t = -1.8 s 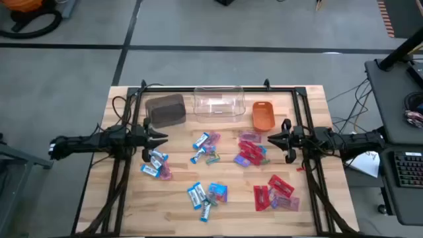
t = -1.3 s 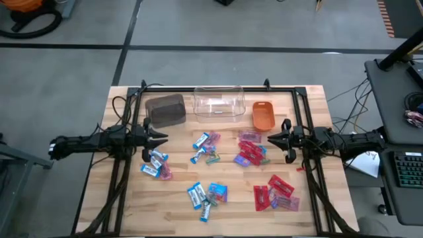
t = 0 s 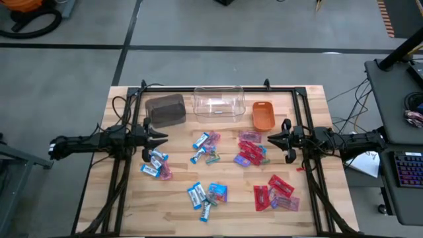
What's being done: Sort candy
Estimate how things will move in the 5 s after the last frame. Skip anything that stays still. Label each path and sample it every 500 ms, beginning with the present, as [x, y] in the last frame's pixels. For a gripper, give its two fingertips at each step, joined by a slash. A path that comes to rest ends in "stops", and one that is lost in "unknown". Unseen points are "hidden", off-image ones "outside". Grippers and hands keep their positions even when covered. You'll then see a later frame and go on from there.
robot's left gripper: [168, 137]/[168, 140] [162, 130]/[161, 133] [168, 131]/[168, 133] [177, 134]/[177, 137] [185, 135]/[185, 138] [189, 136]/[189, 139] stops
robot's right gripper: [266, 141]/[266, 140] [266, 141]/[266, 140] [267, 140]/[266, 138] [265, 138]/[265, 137] [258, 140]/[258, 139] [254, 149]/[256, 143] [255, 155]/[257, 148] [251, 155]/[252, 151] [251, 151]/[251, 151] [248, 148]/[248, 148] [247, 152]/[249, 145]

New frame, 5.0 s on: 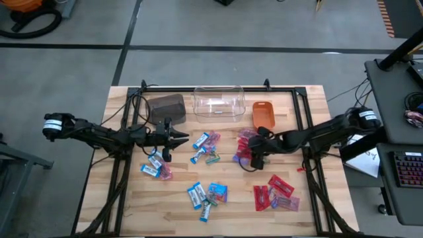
red candy bar: [249, 153] [248, 150] [248, 148] [246, 146] [239, 133] [229, 105] [222, 100] [220, 106] stops
robot's left gripper: [189, 136]/[189, 139] [189, 136]/[189, 139] [189, 136]/[189, 139] [189, 135]/[189, 138] [189, 134]/[189, 138] [189, 134]/[189, 137] [189, 135]/[189, 137] [189, 141]/[189, 145] [190, 148]/[191, 152] [197, 158]/[199, 163] [194, 152]/[198, 160]
robot's right gripper: [247, 152]/[249, 145] [248, 156]/[250, 147] [248, 153]/[249, 149] [248, 150]/[248, 150] [237, 135]/[237, 135] [224, 97]/[225, 96] [219, 99]/[220, 98] [219, 105]/[221, 98] [232, 137]/[232, 131] [241, 155]/[241, 148] [243, 157]/[243, 150]

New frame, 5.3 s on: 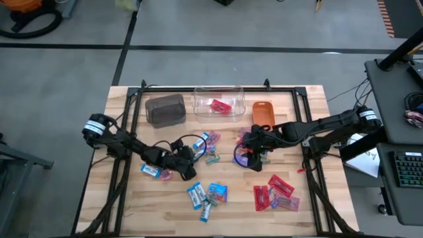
blue and white candy bar: [198, 155] [198, 155] [194, 147] [176, 122] [165, 106] [166, 108] [167, 113] hidden [167, 115] stops
robot's left gripper: [195, 155]/[197, 159] [196, 157]/[197, 160] [194, 150]/[195, 153] [172, 121]/[174, 124] [163, 108]/[165, 110] [163, 111]/[165, 113] [164, 111]/[167, 115] [166, 110]/[171, 115] [183, 120]/[186, 127] [189, 136]/[191, 145] [190, 138]/[192, 146]
robot's right gripper: [242, 155]/[243, 149] [242, 155]/[243, 149] [237, 157]/[237, 151] [235, 150]/[237, 144] [235, 149]/[237, 143] [235, 149]/[238, 144] [235, 150]/[238, 144] [235, 149]/[238, 144] [235, 150]/[237, 144] [236, 165]/[238, 160] [263, 164]/[268, 160]

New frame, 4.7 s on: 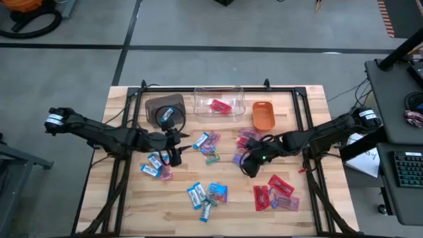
robot's left gripper: [190, 137]/[191, 145] [191, 138]/[193, 146] [191, 136]/[193, 144] [188, 129]/[192, 138] [187, 128]/[190, 136] [187, 128]/[190, 136] [187, 128]/[190, 137] [187, 128]/[190, 137] [187, 128]/[190, 137] [186, 129]/[189, 137] [188, 135]/[191, 143]
robot's right gripper: [242, 167]/[245, 162] [266, 159]/[272, 155] [264, 155]/[269, 152] [263, 158]/[267, 154] [266, 155]/[266, 155] [267, 153]/[267, 153] [266, 157]/[267, 156] [261, 159]/[268, 155] [263, 160]/[267, 157] [268, 155]/[268, 155] [263, 136]/[263, 136]

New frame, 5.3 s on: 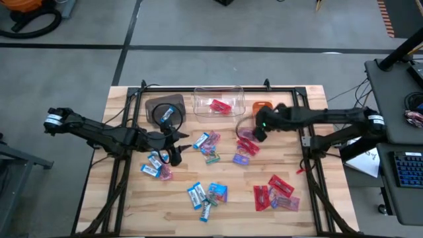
blue and white candy bar: [201, 140] [201, 140] [201, 140] [201, 140] [201, 141] [202, 141] [201, 143] [201, 146] [179, 122] [167, 115] hidden
robot's left gripper: [189, 137]/[191, 145] [189, 137]/[191, 145] [189, 138]/[191, 146] [195, 143]/[197, 151] [198, 142]/[201, 149] [197, 142]/[200, 147] [198, 143]/[198, 145] [199, 148]/[200, 149] [176, 125]/[177, 126] [159, 115]/[160, 116] [159, 117]/[160, 119]
robot's right gripper: [263, 120]/[263, 120] [268, 109]/[268, 109] [265, 110]/[269, 107] [257, 116]/[260, 112] [252, 125]/[255, 121] [252, 126]/[255, 122] [252, 126]/[255, 122] [252, 126]/[255, 122] [250, 129]/[253, 125] [248, 132]/[251, 128] [248, 132]/[251, 127]

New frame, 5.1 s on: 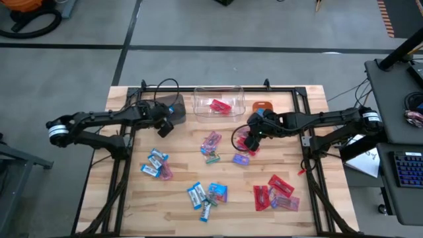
red candy bar: [281, 186] [281, 186] [281, 186] [281, 186] [281, 186] [281, 186] [281, 185] [280, 182] [279, 179] [268, 169] [248, 153]
robot's left gripper: [159, 117]/[160, 119] [158, 116]/[162, 120] [175, 118]/[178, 123] [186, 129]/[187, 134] [186, 129]/[188, 134] [186, 129]/[188, 134] [187, 129]/[188, 133] [187, 129]/[188, 133] [188, 128]/[190, 132] [192, 129]/[193, 134] [201, 136]/[202, 141]
robot's right gripper: [247, 132]/[250, 127] [245, 132]/[248, 128] [245, 148]/[247, 143] [260, 169]/[263, 165] [272, 180]/[275, 176] [275, 181]/[275, 179] [274, 183]/[280, 175] [273, 182]/[277, 174] [274, 176]/[274, 176] [265, 163]/[265, 163] [244, 148]/[244, 148]

